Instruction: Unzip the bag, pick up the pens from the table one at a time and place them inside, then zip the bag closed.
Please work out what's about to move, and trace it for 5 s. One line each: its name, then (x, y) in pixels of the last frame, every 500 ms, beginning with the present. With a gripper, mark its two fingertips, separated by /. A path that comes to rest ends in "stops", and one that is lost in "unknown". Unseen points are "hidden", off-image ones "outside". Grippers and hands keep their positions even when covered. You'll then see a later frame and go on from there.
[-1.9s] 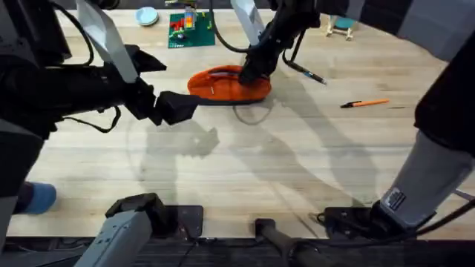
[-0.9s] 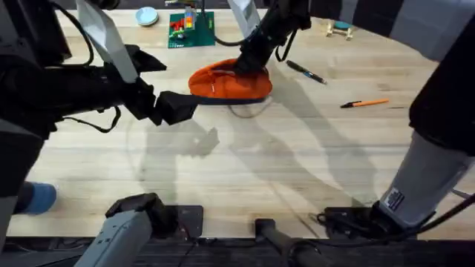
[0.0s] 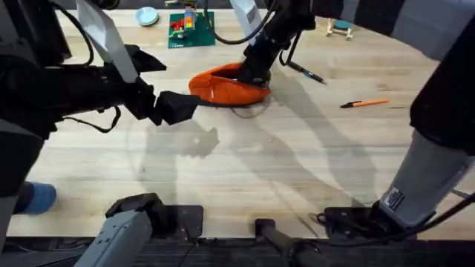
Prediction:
robot's right gripper: (239, 78)/(239, 78) (229, 90)/(242, 70) (229, 90)/(243, 70) (238, 78)/(254, 60) (263, 25)/(284, 9) outside outside outside (301, 17)/(329, 5) (293, 45)/(317, 35) (290, 65)/(312, 55)

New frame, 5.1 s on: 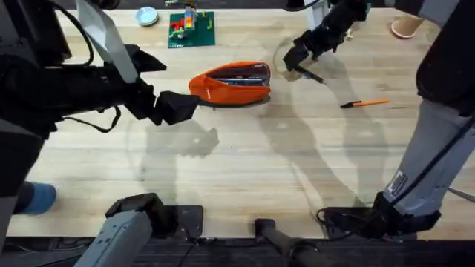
black pen with blue band: (306, 72) (306, 72) (303, 72) (295, 58) (281, 45) (263, 54) (248, 63) (242, 72) hidden (240, 82) (241, 82)
robot's right gripper: (290, 67)/(312, 57) (292, 70)/(308, 60) (298, 64)/(298, 64) (293, 50)/(293, 50) (274, 29)/(274, 29) (256, 47)/(256, 47) (238, 58)/(238, 58) (234, 73)/(234, 73) (233, 79)/(233, 78) (240, 92)/(228, 68) (239, 85)/(230, 60)

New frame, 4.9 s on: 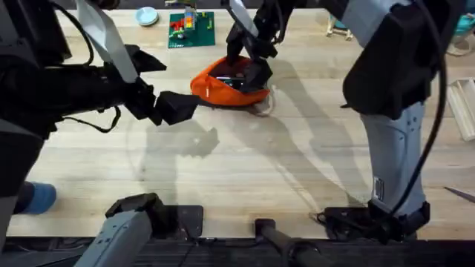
robot's right gripper: (239, 89)/(229, 65) (252, 50)/(256, 22) (289, 26)/(321, 24) (344, 25)/(387, 27) (376, 18)/(429, 21) (391, 67)/(441, 78) (388, 48)/(418, 76) (388, 57)/(410, 86) (374, 75)/(390, 103) (364, 87)/(380, 112) (367, 94)/(371, 100)

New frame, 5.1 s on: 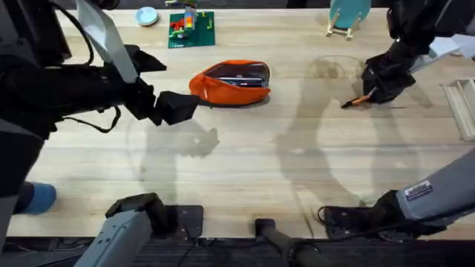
orange pen with black cap: (364, 99) (360, 98) (352, 94) (343, 79) (325, 56) (296, 44) (274, 35) (248, 48) (241, 68) (240, 82) (239, 88)
robot's right gripper: (368, 96)/(371, 100) (369, 99)/(369, 99) (367, 96)/(367, 97) (347, 77)/(347, 77) (329, 46)/(329, 46) (298, 32)/(298, 32) (271, 28)/(271, 28) (241, 45)/(241, 45) (236, 68)/(236, 68) (237, 77)/(237, 77) (240, 92)/(234, 62)

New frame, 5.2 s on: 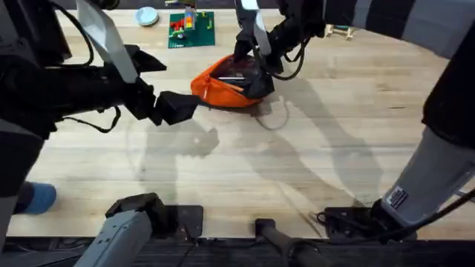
robot's left gripper: (167, 68)/(196, 93) (167, 68)/(196, 93) (163, 69)/(194, 94) (163, 69)/(193, 94) (162, 67)/(192, 93) (131, 63)/(164, 89) (133, 65)/(155, 92) (132, 66)/(150, 98) stops
robot's right gripper: (240, 92)/(234, 62) (238, 87)/(237, 58) (239, 64)/(248, 33) (238, 46)/(259, 21) (243, 61)/(268, 47) (242, 59)/(269, 48) (228, 61)/(259, 59) (201, 61)/(239, 72) (189, 48)/(229, 75) (185, 60)/(229, 76) (178, 69)/(225, 77)

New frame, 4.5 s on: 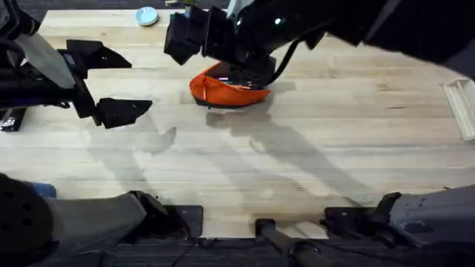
robot's right gripper: (185, 60)/(229, 76) (178, 69)/(225, 77) (176, 69)/(222, 76) (175, 75)/(218, 81) (172, 77)/(213, 83) (174, 78)/(212, 83) (180, 73)/(215, 79) (191, 76)/(209, 79) (195, 76)/(206, 79) (198, 77)/(202, 78) (200, 77)/(200, 77)

